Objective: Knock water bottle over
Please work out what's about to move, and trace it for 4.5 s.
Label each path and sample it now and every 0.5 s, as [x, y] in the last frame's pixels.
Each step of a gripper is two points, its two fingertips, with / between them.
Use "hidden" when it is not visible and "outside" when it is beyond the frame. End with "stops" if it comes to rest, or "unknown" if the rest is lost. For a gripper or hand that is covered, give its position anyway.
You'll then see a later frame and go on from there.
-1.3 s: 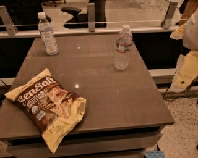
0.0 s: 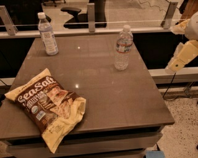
clear water bottle with red-trimmed label: [123, 49] [123, 49] [123, 49] [123, 49] [123, 49] [123, 49] [121, 48] [98, 58] [85, 60] [86, 63]
robot gripper: [172, 30]/[168, 71] [165, 36]/[160, 71] [158, 41]/[152, 71] [152, 44]/[145, 70] [145, 42]/[138, 67] [134, 40]/[129, 66] [122, 40]/[119, 68] [113, 41]/[112, 71] [109, 42]/[108, 73] [109, 40]/[109, 71]

